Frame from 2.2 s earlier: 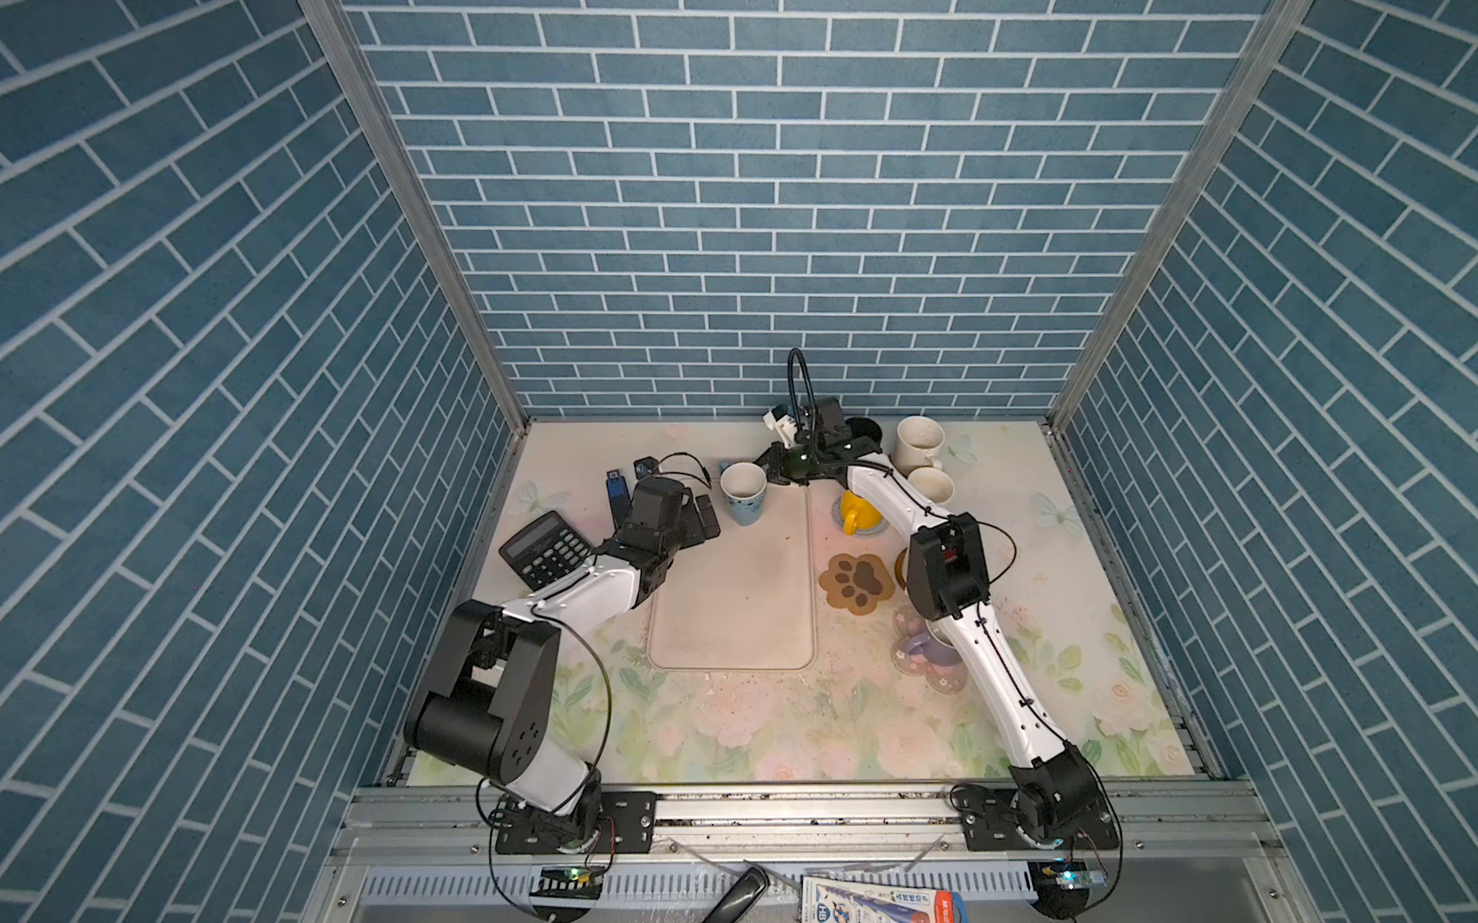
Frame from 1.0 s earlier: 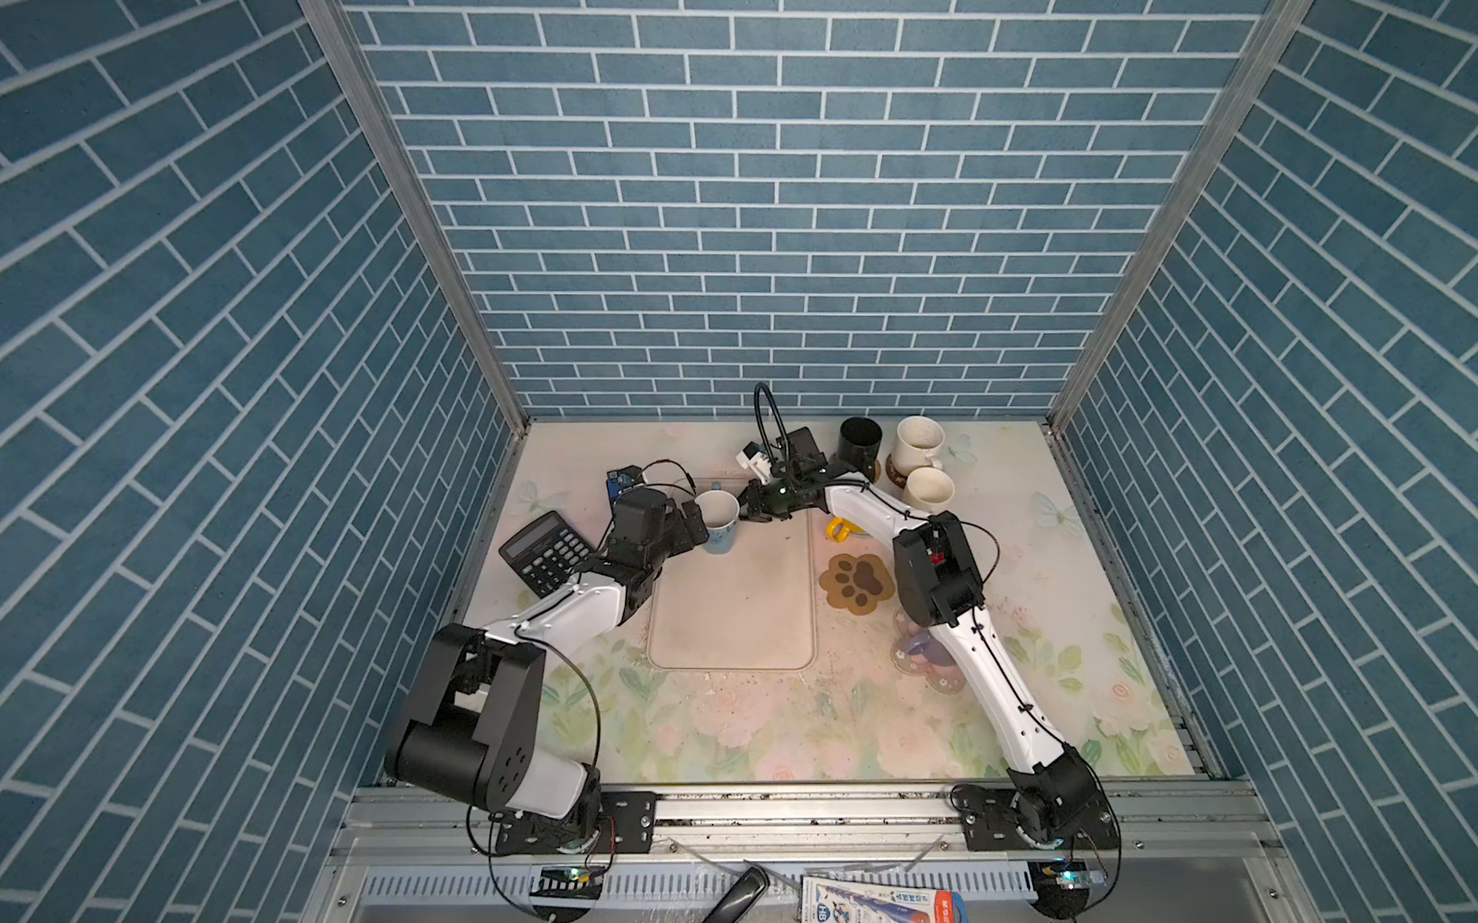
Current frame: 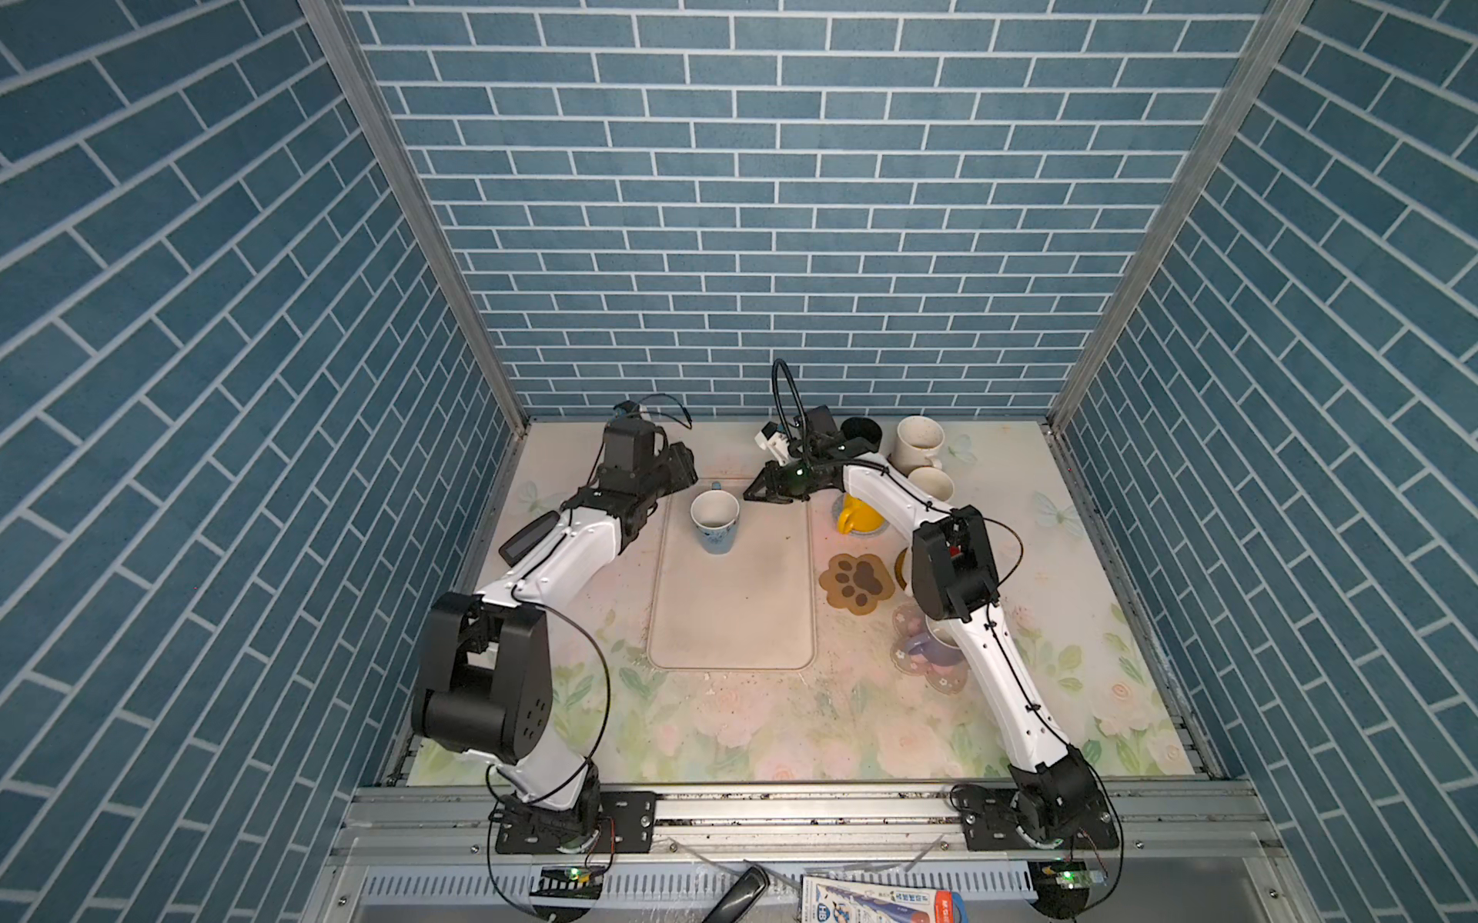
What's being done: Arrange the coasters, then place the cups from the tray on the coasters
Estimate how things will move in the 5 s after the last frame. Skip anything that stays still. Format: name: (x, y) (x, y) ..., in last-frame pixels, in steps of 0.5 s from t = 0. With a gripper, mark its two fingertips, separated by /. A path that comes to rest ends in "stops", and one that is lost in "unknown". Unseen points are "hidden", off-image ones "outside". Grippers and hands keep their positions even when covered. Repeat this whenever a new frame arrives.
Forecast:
robot's left gripper: (660, 467)/(691, 456) (683, 467)/(686, 466) (701, 476)/(701, 476) (733, 482)/(734, 482) (756, 500)/(757, 500) (760, 520)/(760, 520) (760, 530)/(760, 530) (768, 487)/(769, 487) (754, 503)/(755, 503) (748, 523)/(748, 523) (745, 541)/(746, 541)
robot's right gripper: (742, 497)/(746, 497) (746, 462)/(751, 462) (803, 456)/(809, 455) (833, 472)/(839, 471) (846, 471)/(851, 470) (856, 468)/(862, 468) (859, 471)/(865, 471) (861, 472)/(867, 472) (861, 477)/(867, 476) (859, 480)/(870, 479) (856, 478)/(887, 478)

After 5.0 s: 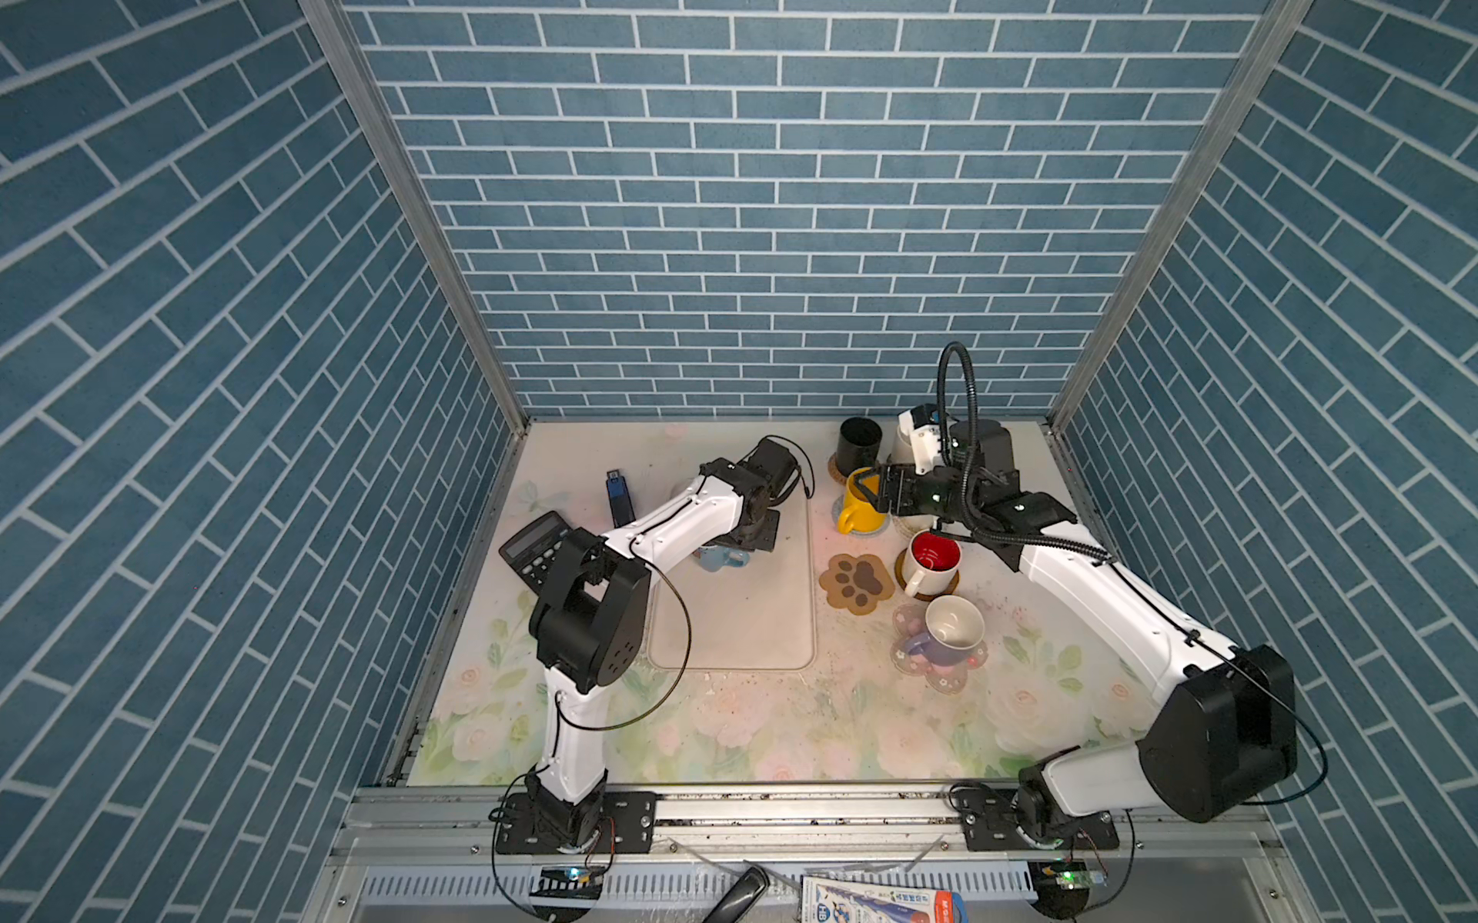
light blue mug: (716, 540) (718, 545) hidden hidden hidden hidden hidden (760, 531) (829, 539) (861, 551) (861, 561)
robot's left gripper: (745, 540)/(745, 540) (738, 564)/(738, 564) (719, 566)/(720, 567) (694, 570)/(722, 570) (699, 572)/(729, 571) (710, 571)/(718, 571) (710, 571)/(719, 571) (744, 561)/(752, 564) (805, 563)/(813, 567) (843, 572)/(850, 577) (839, 578)/(846, 582)
robot's right gripper: (856, 479)/(887, 478) (856, 477)/(894, 477) (854, 478)/(899, 478) (867, 492)/(913, 493) (883, 508)/(933, 514) (889, 517)/(940, 522) (896, 515)/(948, 522) (924, 506)/(975, 521) (948, 506)/(998, 526) (953, 518)/(1002, 539) (954, 517)/(1003, 538)

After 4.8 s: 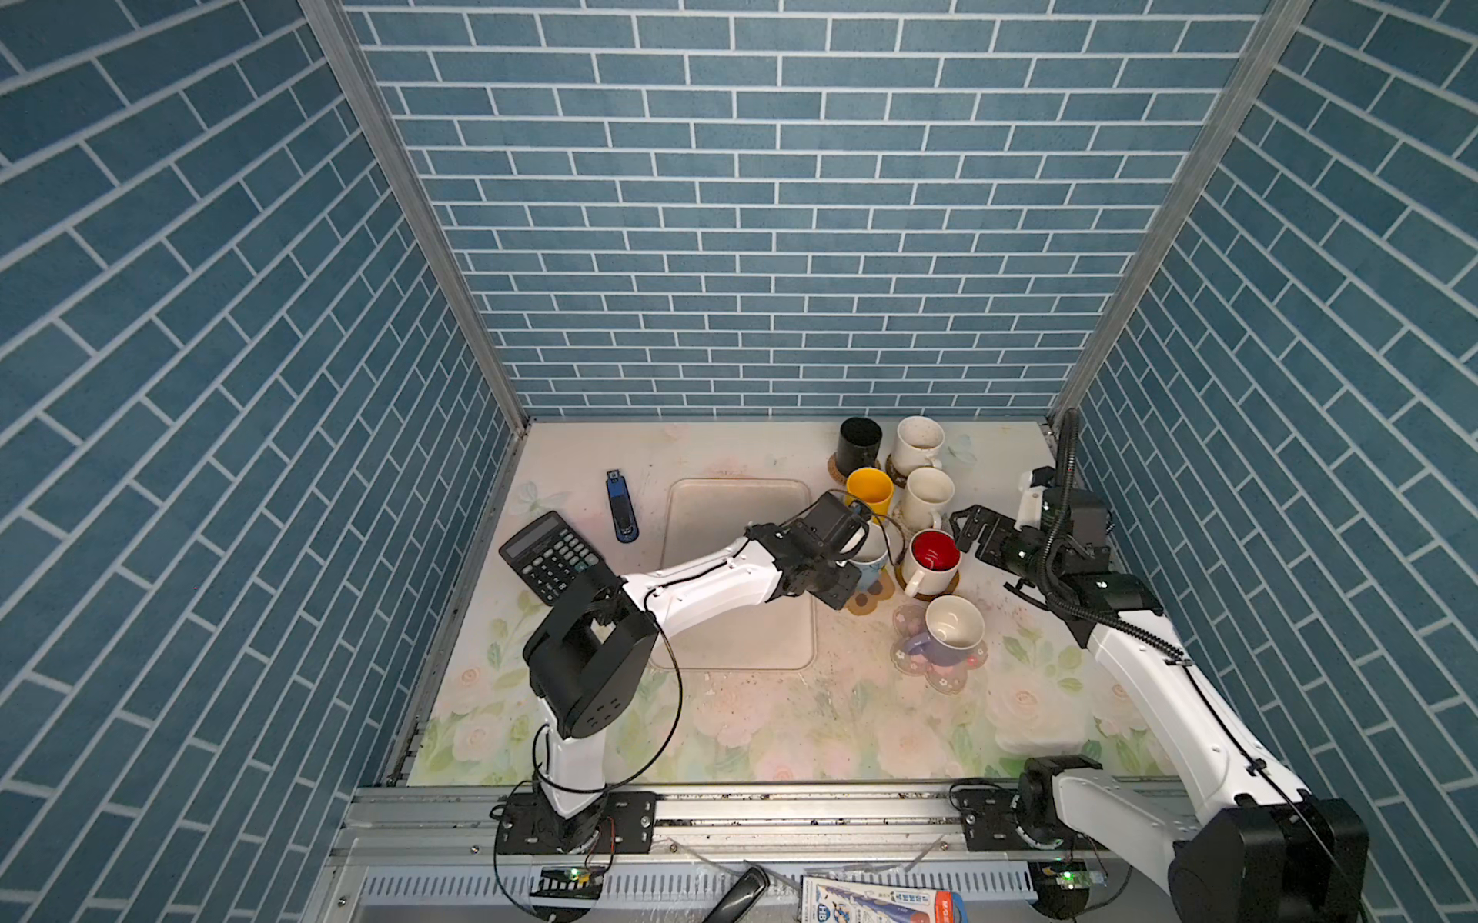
robot's left gripper: (840, 577)/(846, 582) (837, 580)/(844, 585) (832, 572)/(852, 586) (806, 535)/(857, 566) (673, 504)/(740, 513) (534, 578)/(602, 569) (559, 558)/(618, 553) (564, 541)/(622, 537) stops
robot's right gripper: (954, 517)/(1003, 538) (954, 517)/(1003, 538) (953, 516)/(1002, 538) (979, 509)/(1031, 530) (1005, 527)/(1067, 547) (1000, 555)/(1063, 570) (1005, 554)/(1066, 572) (998, 547)/(1059, 562) (995, 550)/(1056, 564) (992, 550)/(1052, 559) (996, 536)/(1053, 547)

